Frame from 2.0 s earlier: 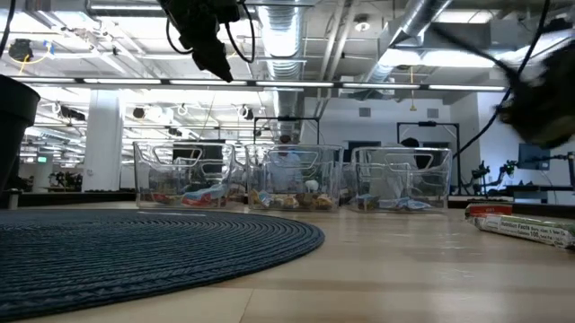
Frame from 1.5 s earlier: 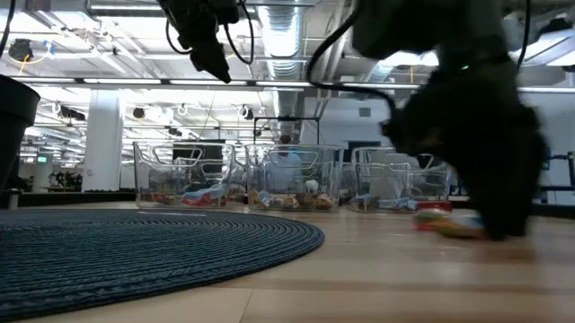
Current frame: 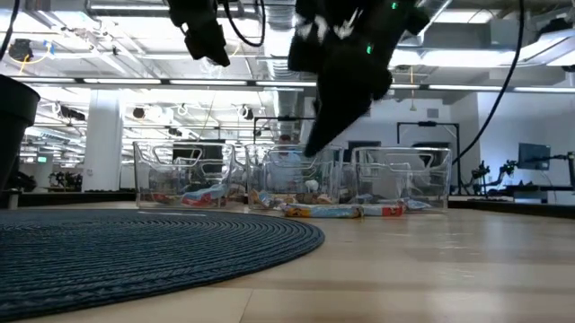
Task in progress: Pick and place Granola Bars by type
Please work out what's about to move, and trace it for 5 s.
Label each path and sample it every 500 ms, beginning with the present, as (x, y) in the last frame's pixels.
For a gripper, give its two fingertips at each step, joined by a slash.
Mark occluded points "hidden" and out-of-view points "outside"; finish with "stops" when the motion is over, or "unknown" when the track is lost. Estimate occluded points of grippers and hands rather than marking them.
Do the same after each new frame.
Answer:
blue and orange granola bar: (322, 211) (322, 211) (322, 211) (335, 213) (347, 215) (351, 215) (351, 215) (351, 215) (341, 188) (323, 142) (305, 96)
robot's right gripper: (312, 155)/(309, 156) (310, 197)/(310, 195) (314, 202)/(316, 199) (326, 207)/(327, 205) (356, 204)/(354, 203) (343, 190)/(343, 189) (356, 213)/(354, 210) (367, 229)/(364, 224) (373, 219)/(372, 218) (347, 130)/(350, 136) (297, 92)/(304, 100)

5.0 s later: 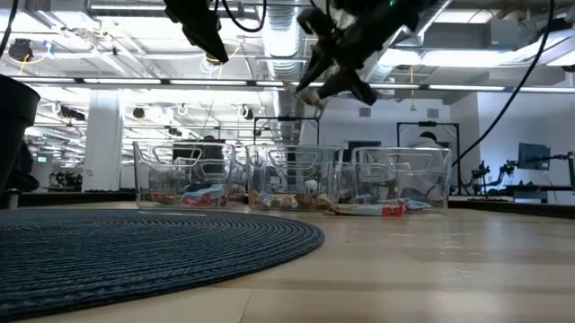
blue and orange granola bar: (305, 96) (299, 114) (295, 155) (295, 200) stops
robot's left gripper: (227, 62)/(222, 52) (227, 62)/(223, 52) (238, 55)/(236, 43) (281, 85)/(278, 76) (342, 104)/(340, 104) (371, 153)/(374, 160) (361, 178)/(367, 190) (360, 183)/(364, 190) (369, 190)/(368, 196) (376, 183)/(362, 194) (383, 175)/(367, 187)
robot's right gripper: (297, 92)/(304, 100) (285, 124)/(293, 133) (284, 114)/(297, 128) (316, 56)/(331, 71) outside/(416, 11) outside/(430, 6) outside/(428, 13) stops

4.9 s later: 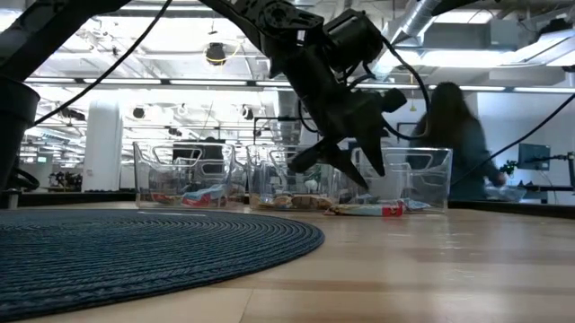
blue and red granola bar: (365, 210) (377, 205) (394, 196) (388, 206) (386, 210) (388, 210) (403, 212) (422, 214) stops
robot's left gripper: (383, 174)/(368, 185) (379, 204)/(363, 215) (390, 180)/(377, 191) (390, 189)/(375, 201) (388, 185)/(375, 196) (381, 192)/(368, 203) (395, 195)/(379, 207) (413, 182)/(400, 196) (421, 139)/(417, 141) (406, 155)/(409, 152) (391, 195)/(399, 196)
robot's right gripper: (416, 2)/(430, 15) (416, 3)/(430, 16) (417, 17)/(432, 28) (419, 19)/(433, 29) (419, 19)/(434, 29) (419, 19)/(434, 29) (419, 19)/(434, 29) (419, 19)/(434, 29) (418, 17)/(432, 28) stops

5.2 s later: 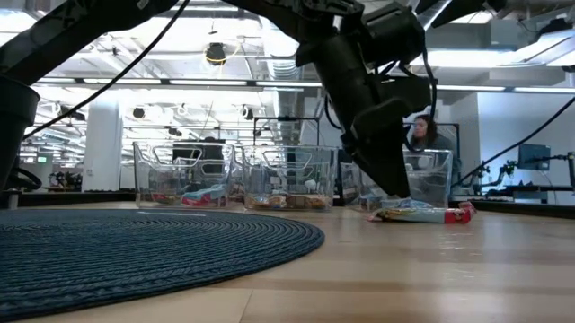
blue and red granola bar: (422, 214) (422, 214) (422, 214) (423, 215) (425, 211) (426, 187) (417, 149) (381, 124) (323, 122) (289, 118) (281, 107)
robot's left gripper: (394, 192)/(405, 195) (392, 195)/(403, 197) (381, 221)/(390, 228) (379, 224)/(384, 228) (383, 219)/(386, 222) (391, 195)/(394, 197) (391, 152)/(395, 152) (359, 123)/(364, 124) (302, 119)/(306, 122) (266, 113)/(270, 118) (262, 102)/(267, 105)

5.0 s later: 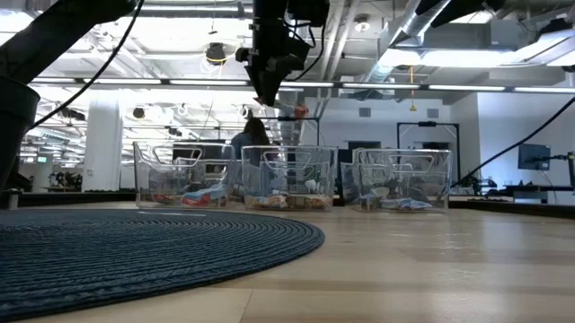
blue and red granola bar: (281, 107) (256, 110) (229, 125) (210, 161) (201, 177) (193, 188) (187, 196) stops
robot's left gripper: (262, 102)/(267, 105) (241, 98)/(245, 101) (209, 122)/(217, 124) (189, 150)/(198, 153) (193, 152)/(207, 156) (229, 104)/(233, 105) (244, 20)/(247, 8) (194, 36)/(195, 19) (163, 42)/(161, 21) (153, 63)/(152, 43) (161, 73)/(157, 49)
robot's right gripper: (416, 16)/(430, 27) (417, 16)/(430, 28) (415, 15)/(428, 27) (413, 11)/(426, 24) (413, 11)/(426, 25) (405, 2)/(417, 15) outside/(404, 5) outside/(402, 18) (427, 12)/(414, 38) (451, 25)/(437, 50) (461, 24)/(444, 52)

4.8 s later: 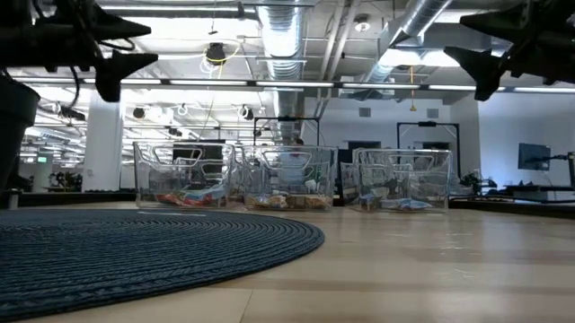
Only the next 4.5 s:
robot's left gripper: (159, 58)/(154, 34) (159, 74)/(154, 51) (158, 91)/(155, 69) stops
robot's right gripper: (458, 24)/(443, 51) (460, 35)/(444, 63) (453, 67)/(442, 92) (447, 72)/(440, 95) stops

